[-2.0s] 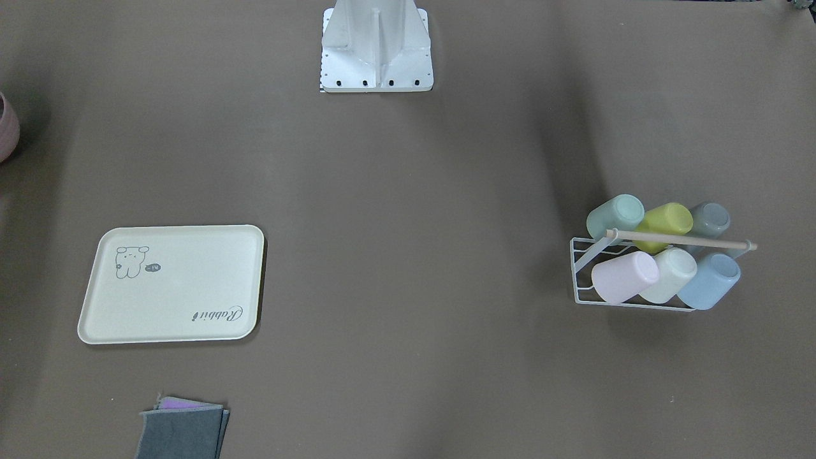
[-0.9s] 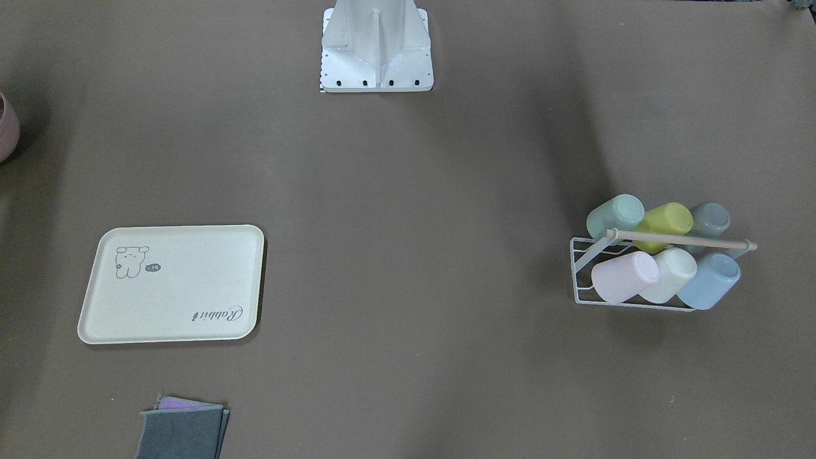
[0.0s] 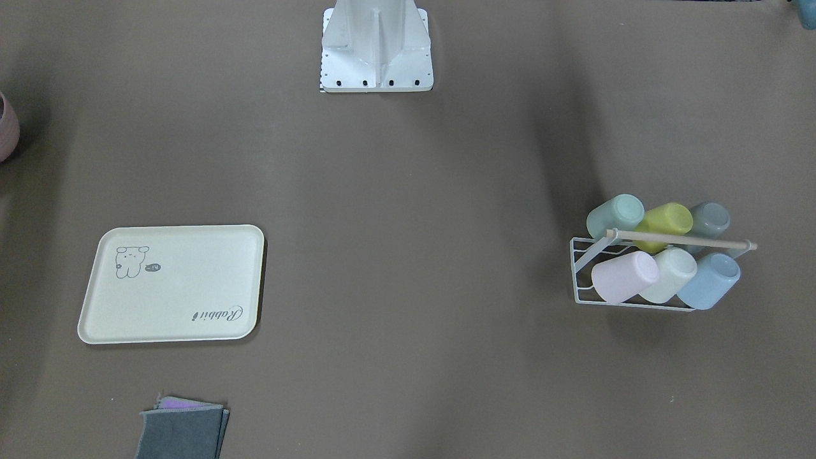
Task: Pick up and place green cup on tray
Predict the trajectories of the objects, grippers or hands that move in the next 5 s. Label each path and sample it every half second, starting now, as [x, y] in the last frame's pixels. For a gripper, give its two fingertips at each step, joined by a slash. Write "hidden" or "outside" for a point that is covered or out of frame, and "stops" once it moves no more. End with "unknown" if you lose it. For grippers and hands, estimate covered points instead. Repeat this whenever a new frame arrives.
robot's left gripper: outside outside outside [801, 193]/[762, 161] [741, 182]/[724, 153] [709, 176]/[707, 145] [670, 184]/[683, 154] [607, 200]/[635, 170] [591, 200]/[621, 172] [592, 207]/[620, 179] [597, 210]/[625, 182]
robot's right gripper: outside outside outside outside [10, 191]/outside [52, 236]/outside [84, 263]/[33, 266] [103, 267]/[53, 270] [103, 270]/[66, 273] [100, 272]/[74, 274] [102, 276]/[78, 277]

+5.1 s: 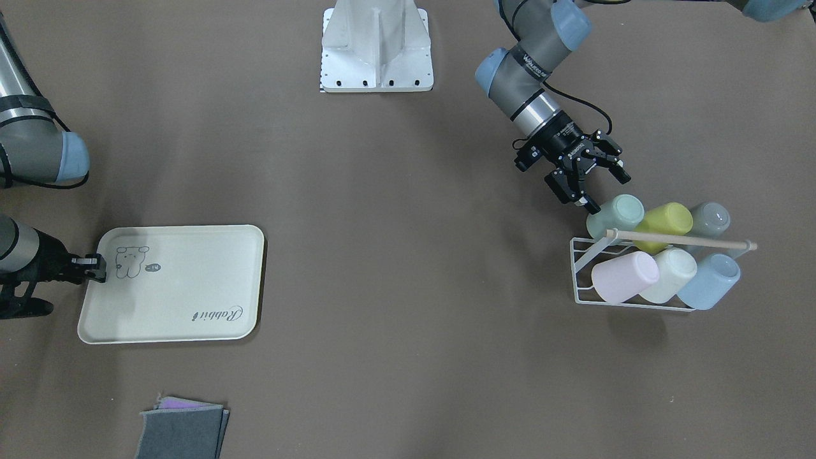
pale green cup: [615, 217] [615, 217] [615, 217] [615, 217] [615, 217] [615, 217] [615, 217] [615, 217] [615, 219] [615, 220] [628, 201]
white rabbit-print tray: [172, 284] [174, 286] [175, 288] [194, 290] [240, 290] [289, 285] [343, 269] [393, 253] [389, 240] [389, 232] [390, 231]
robot's left gripper: [597, 210]/[625, 182] [598, 214]/[626, 186] [604, 219]/[632, 193] [607, 224]/[636, 197] [616, 229]/[644, 200] [616, 233]/[645, 204] [615, 237]/[644, 208] [613, 238]/[643, 209] [612, 239]/[642, 210] [619, 237]/[641, 216] [632, 222]/[653, 201]
robot's right gripper: [102, 276]/[79, 278] [96, 280]/[89, 281] [90, 282]/[86, 283] [96, 288]/[93, 288] [120, 290]/[117, 290] [215, 281]/[212, 281] [291, 261]/[289, 262] [317, 244]/[315, 245] [314, 237]/[311, 238] [315, 232]/[312, 233] [315, 233]/[303, 235]

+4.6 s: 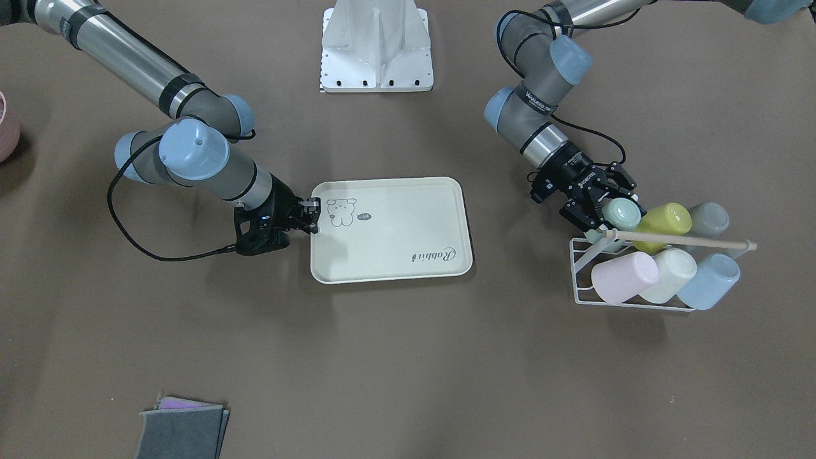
pale green cup: [615, 221] [632, 194] [635, 168] [626, 143] [585, 140] [516, 158] [447, 175] [418, 189] [413, 202] [407, 215] [404, 222]
robot's left gripper: [620, 237]/[642, 216] [640, 213]/[660, 191] [668, 173]/[684, 149] [677, 135]/[673, 120] [616, 142]/[590, 138] [527, 169]/[494, 164] [450, 197]/[419, 185] [426, 207]/[395, 200] [422, 222]/[391, 216] [419, 230]/[388, 227] [413, 241]/[382, 238]
robot's right gripper: [315, 232]/[313, 232] [313, 235]/[293, 239] [274, 245]/[231, 249] [233, 206]/[186, 206] [165, 189]/[114, 194] [112, 178]/[57, 184] [10, 162]/outside outside outside outside outside

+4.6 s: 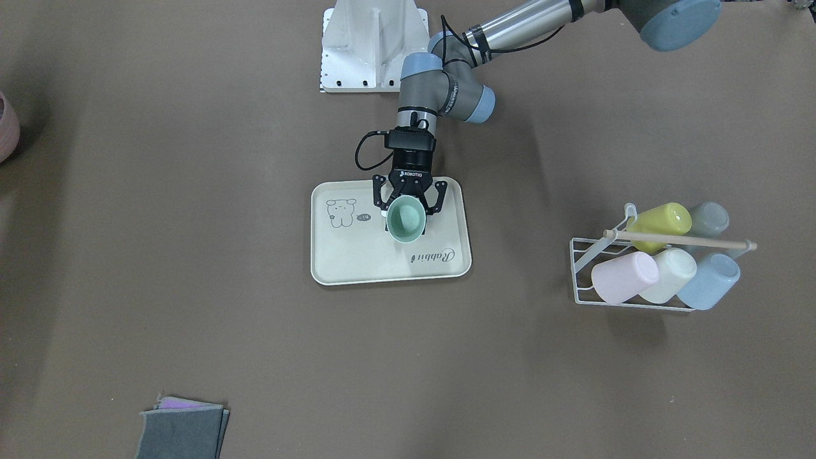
pale green cup: [405, 218] [403, 223] [401, 229] [399, 233] [399, 231] [399, 230] [398, 225] [396, 219] [394, 213] stops
robot's left gripper: [419, 233]/[389, 230] [410, 243]/[380, 241] [408, 248]/[377, 246] [413, 248]/[382, 248] [419, 248]/[388, 249] [416, 246]/[385, 247] [412, 241]/[381, 242] [408, 237]/[378, 238] [409, 232]/[376, 233] [414, 223]/[371, 223] [419, 205]/[373, 202]

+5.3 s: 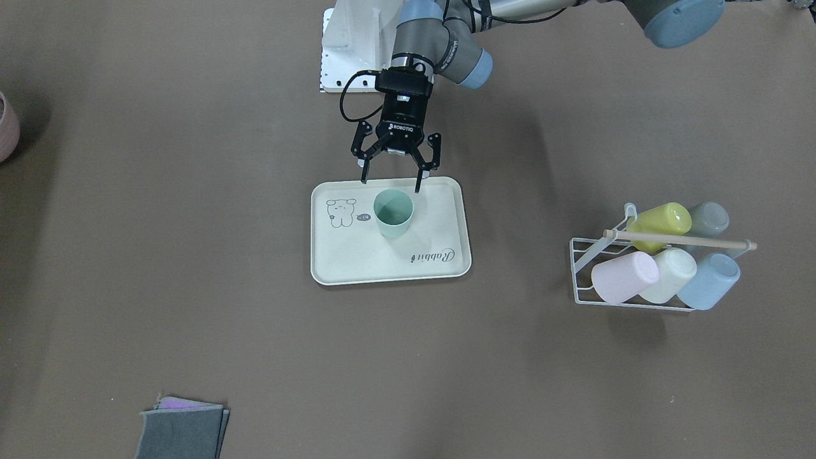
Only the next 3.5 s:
robot's left gripper: [414, 190]/[366, 182] [420, 173]/[370, 153] [524, 194]/[471, 177] [685, 200]/[625, 184] [813, 171]/[758, 164] outside outside outside

